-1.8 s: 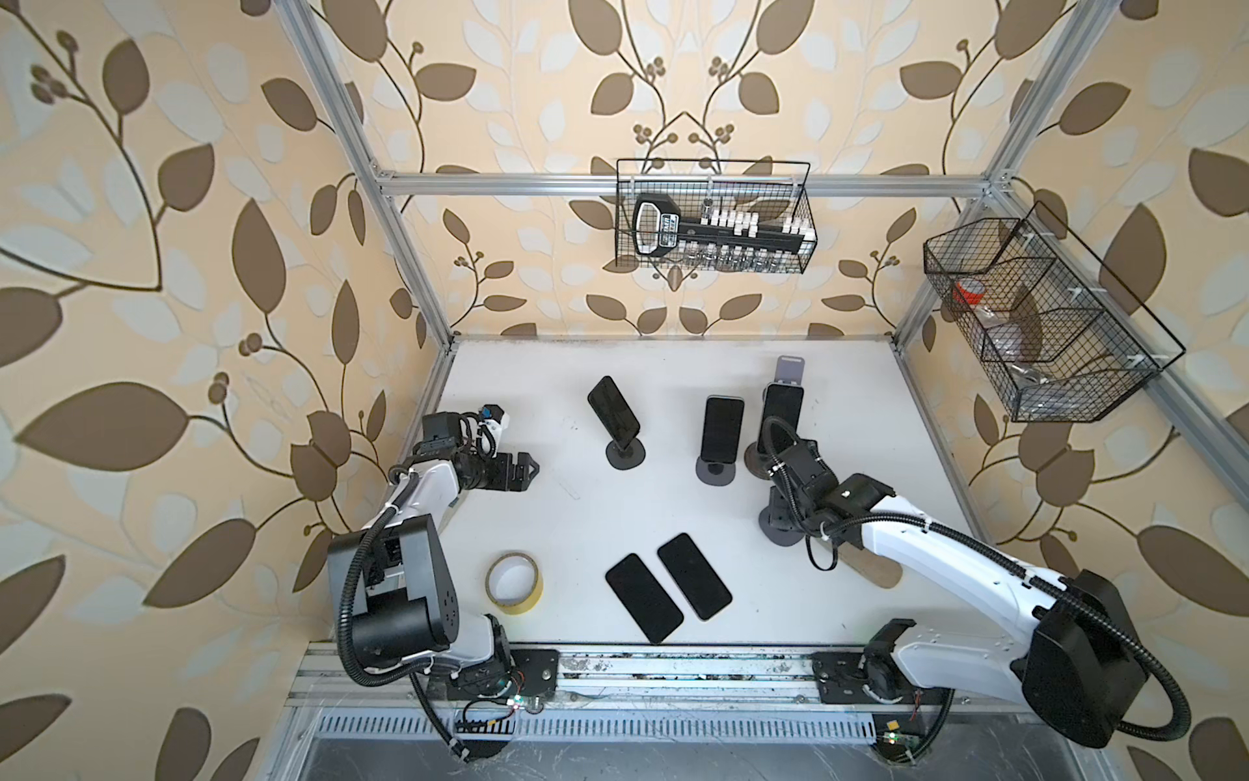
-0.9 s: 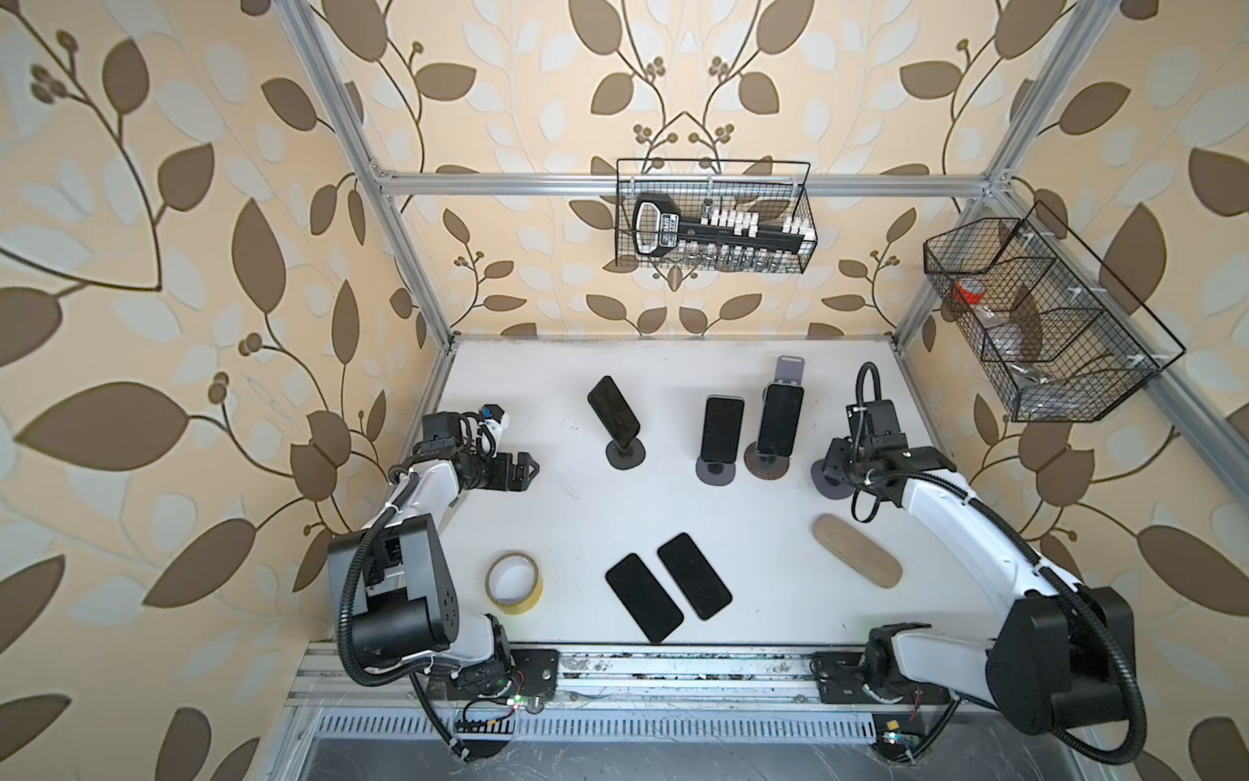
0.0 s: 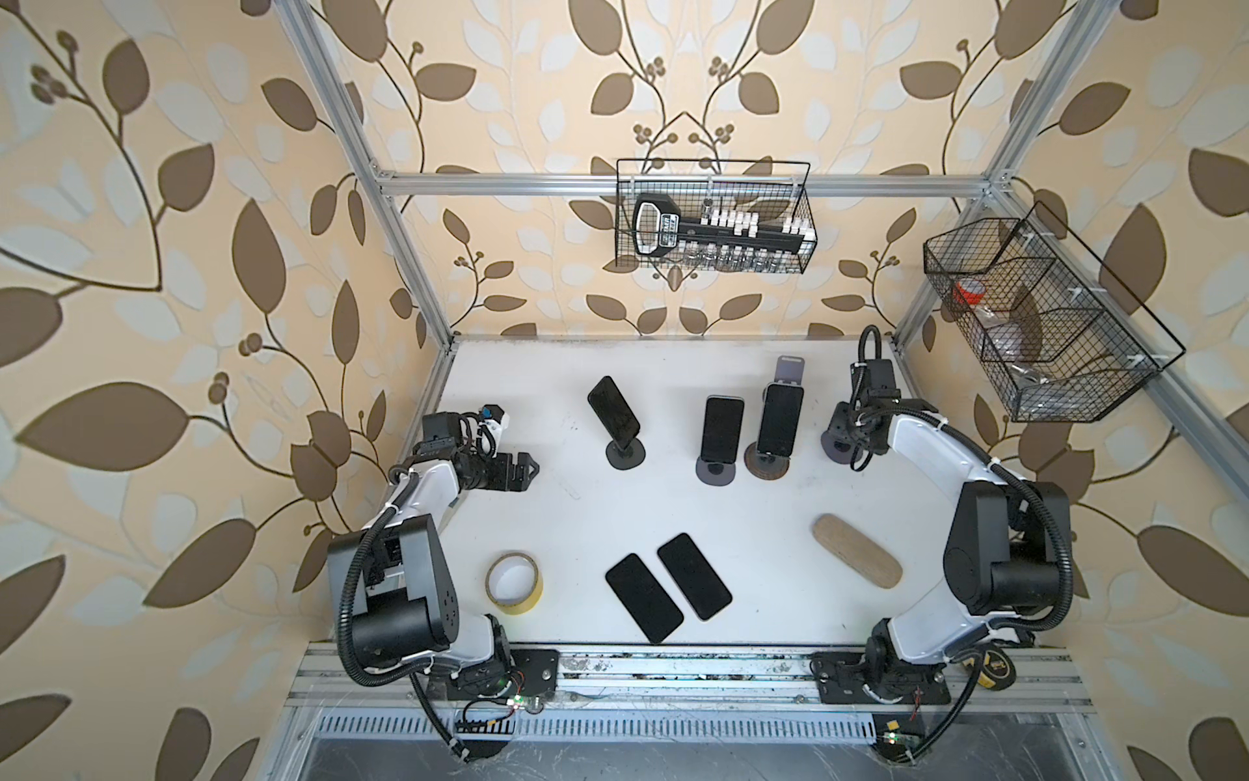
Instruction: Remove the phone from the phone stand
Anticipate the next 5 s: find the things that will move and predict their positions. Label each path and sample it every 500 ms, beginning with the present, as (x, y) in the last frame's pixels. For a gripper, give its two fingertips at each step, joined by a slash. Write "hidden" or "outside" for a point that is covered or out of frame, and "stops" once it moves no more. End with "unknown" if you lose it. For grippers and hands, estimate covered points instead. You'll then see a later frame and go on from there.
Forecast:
grey phone stand: (849, 435) (898, 465) (930, 496) stops
right gripper: (833, 435)/(841, 422) (876, 467)/(886, 453) (910, 494)/(920, 481) (907, 490)/(920, 471) (870, 464)/(881, 442) (832, 440)/(840, 415) (795, 418)/(801, 389) (767, 402)/(772, 373) stops

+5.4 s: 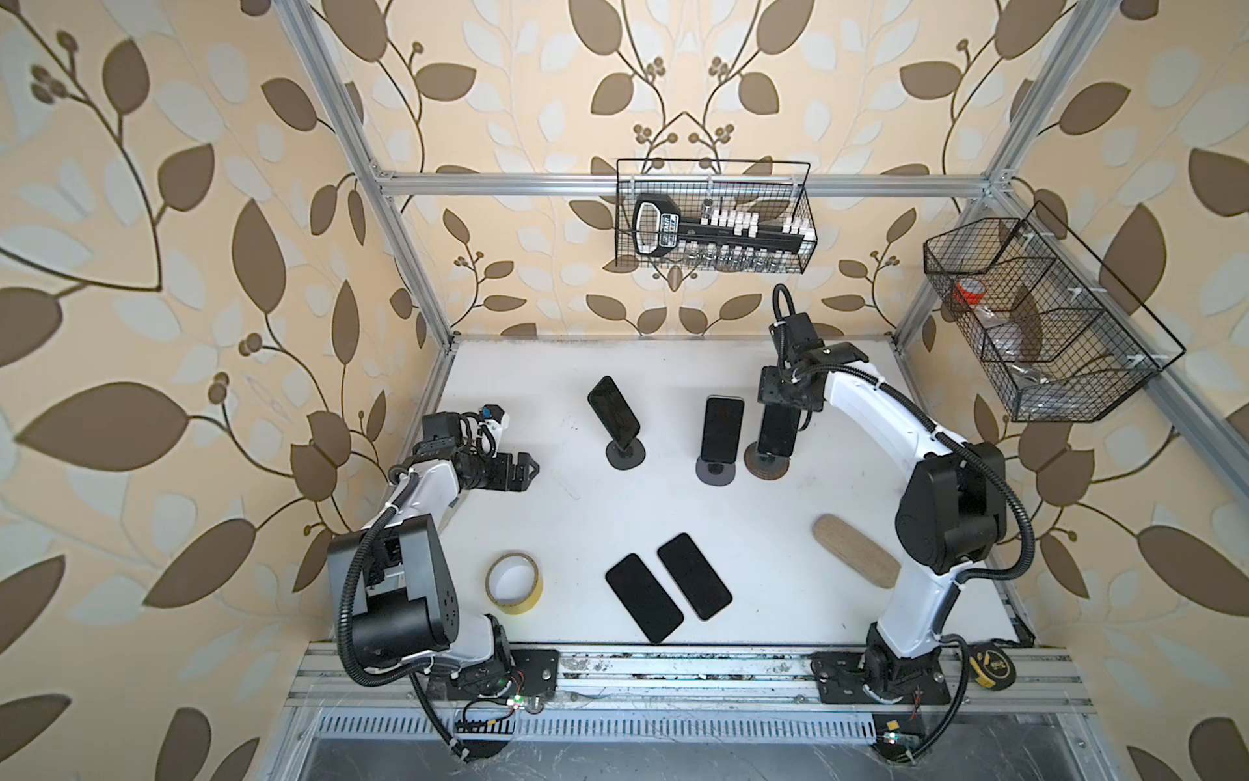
black smartphone: (779, 420) (783, 420) (794, 416) (801, 427) (779, 467) (758, 510) (750, 545) (746, 566) (738, 560) (726, 559) (724, 558)
right gripper: (761, 398)/(767, 379) (765, 396)/(769, 383) (775, 390)/(779, 377) (780, 405)/(784, 391) (755, 446)/(761, 433) (731, 487)/(739, 476) (718, 520)/(727, 509) (708, 541)/(718, 531) (705, 535)/(714, 525) (693, 533)/(703, 524) (691, 533)/(701, 523)

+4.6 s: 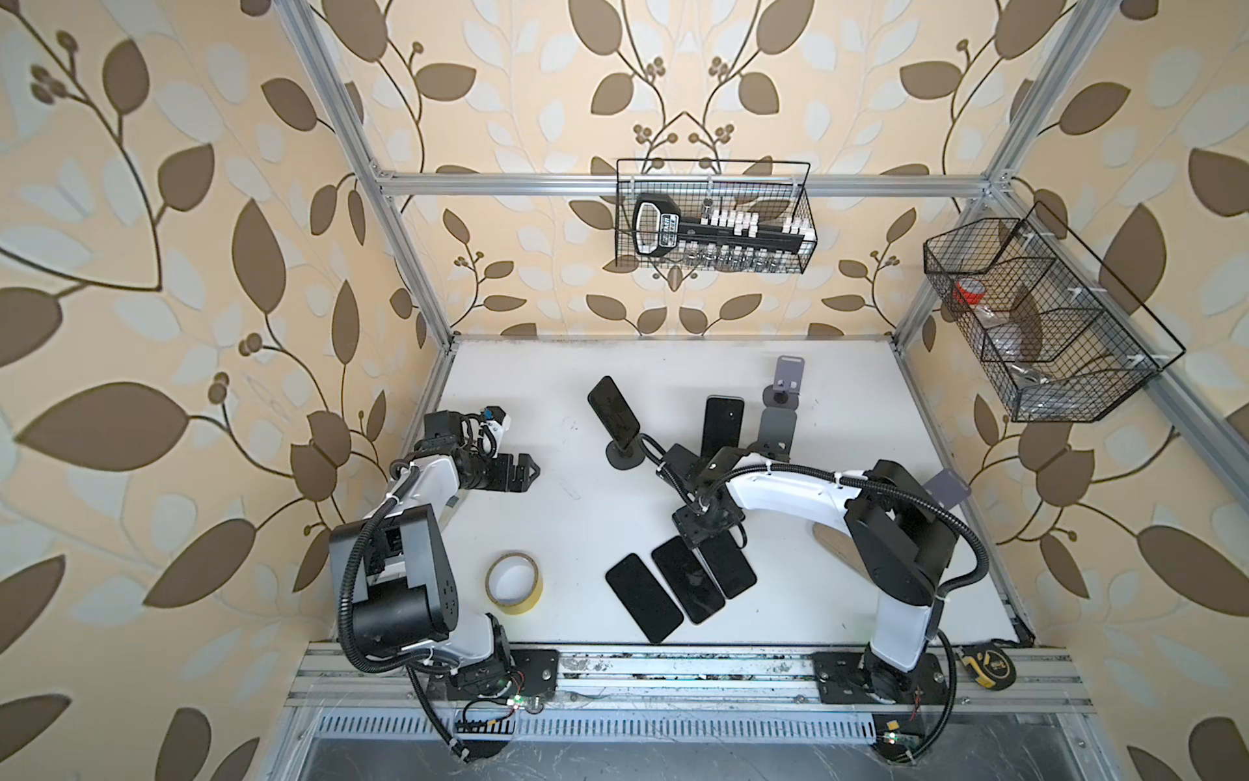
right gripper: (691, 533)/(701, 523) (691, 533)/(701, 523) (690, 531)/(700, 520) (689, 529)/(699, 518) (689, 529)/(699, 517) (687, 529)/(698, 517) (686, 529)/(697, 515) (684, 531)/(696, 513) (681, 532)/(691, 508) (694, 506)/(697, 476) (750, 468)/(752, 436)

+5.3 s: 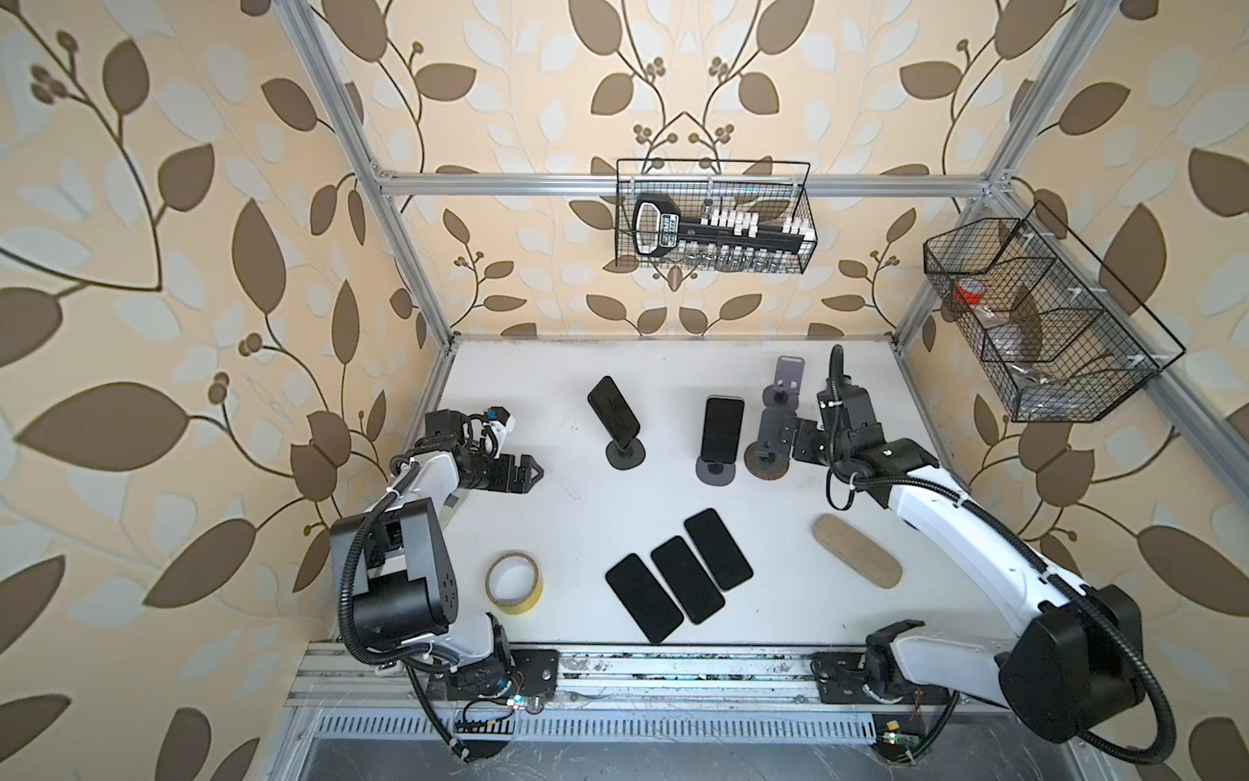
phone stand with brown base: (771, 445) (771, 445) (771, 445) (770, 433) (769, 421) (764, 402) (751, 385) (742, 379) stops
right gripper: (792, 455)/(796, 424) (767, 443)/(771, 414) (755, 451)/(761, 424) (755, 438)/(761, 415) (755, 424)/(761, 407) (751, 404)/(757, 390) (739, 387)/(745, 373) (729, 381)/(735, 366) (727, 382)/(732, 360) (735, 384)/(740, 359) (746, 386)/(751, 359)

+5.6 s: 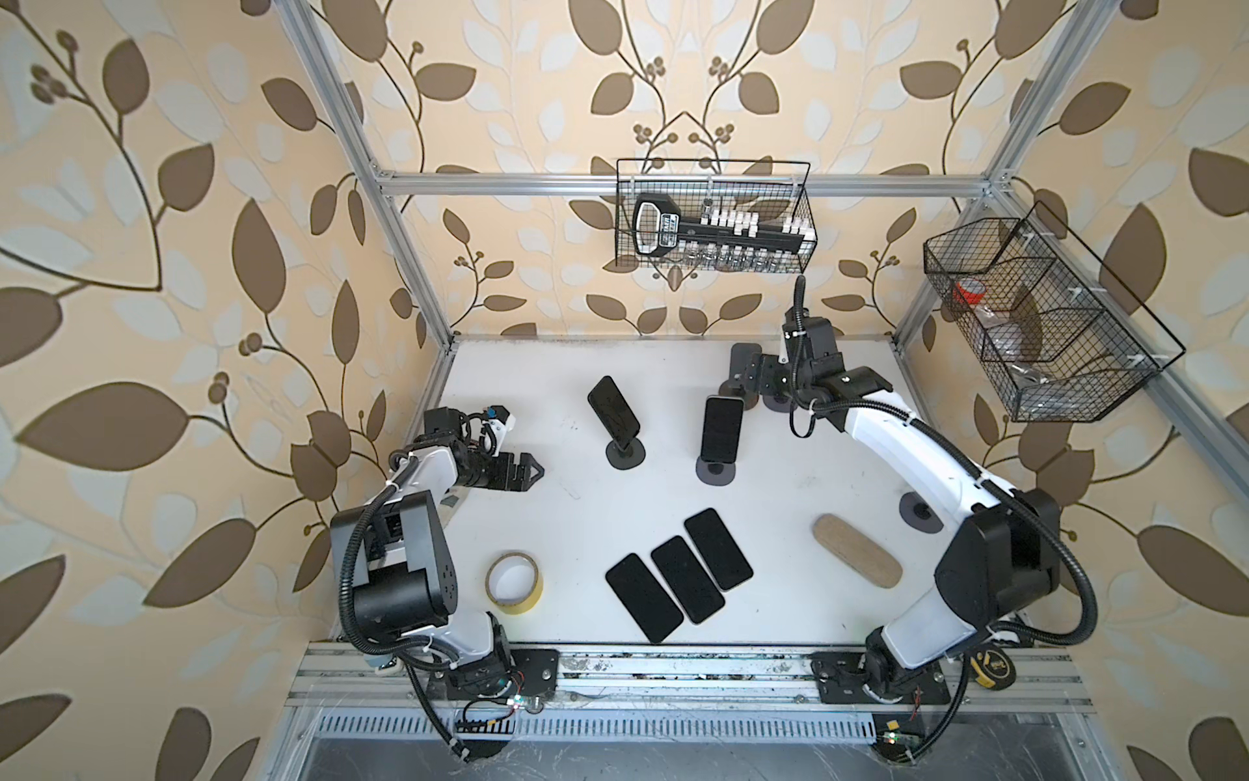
right gripper: (759, 389)/(763, 359) (723, 424)/(726, 392) (707, 427)/(710, 394) (695, 421)/(699, 389) (686, 416)/(692, 385) (691, 416)/(697, 388) (695, 415)/(701, 391) (696, 412)/(702, 394) (698, 408)/(703, 395) (690, 414)/(696, 400) (675, 426)/(682, 414)

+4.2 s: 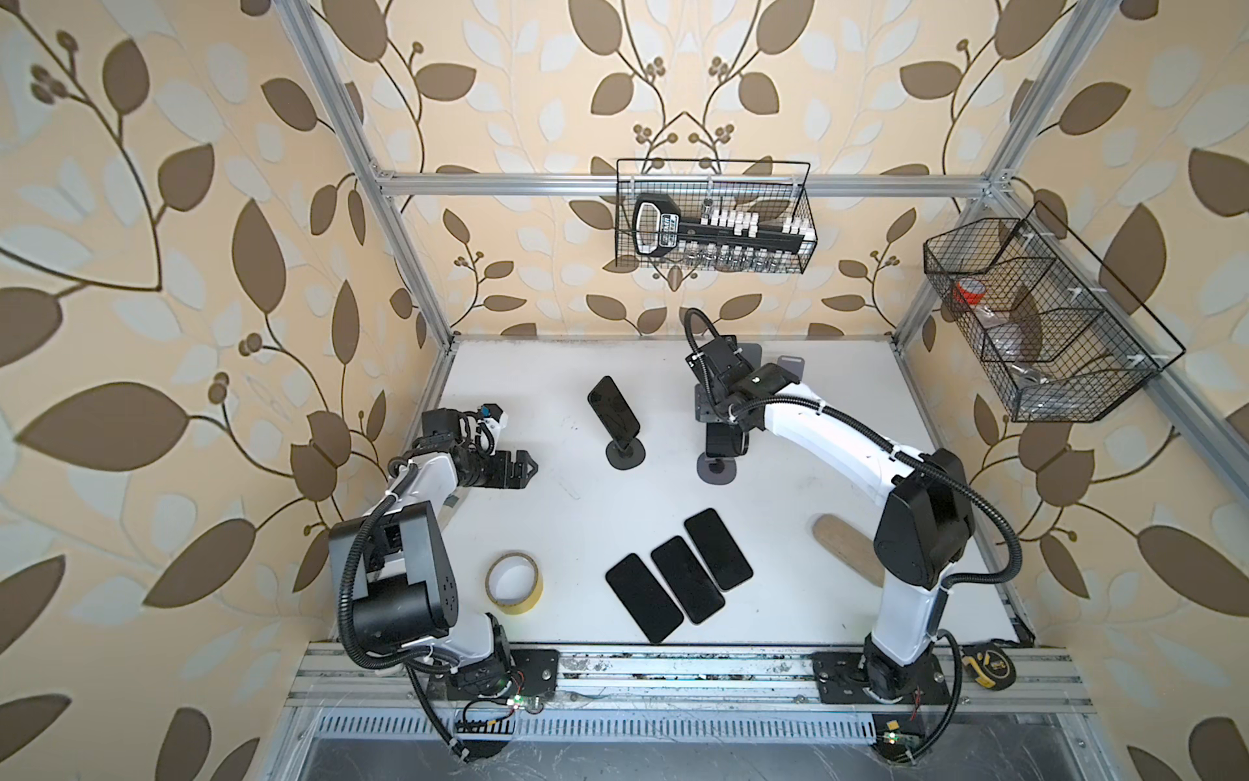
black smartphone: (726, 424) (712, 435) (698, 447) (684, 462) (680, 474) (679, 482) stops
right gripper: (699, 406)/(705, 392) (684, 419)/(690, 406) (668, 431)/(676, 419) (655, 446)/(663, 434) (652, 458)/(660, 446) (654, 464)/(662, 452) (654, 462)/(662, 450) (654, 468)/(662, 456) stops

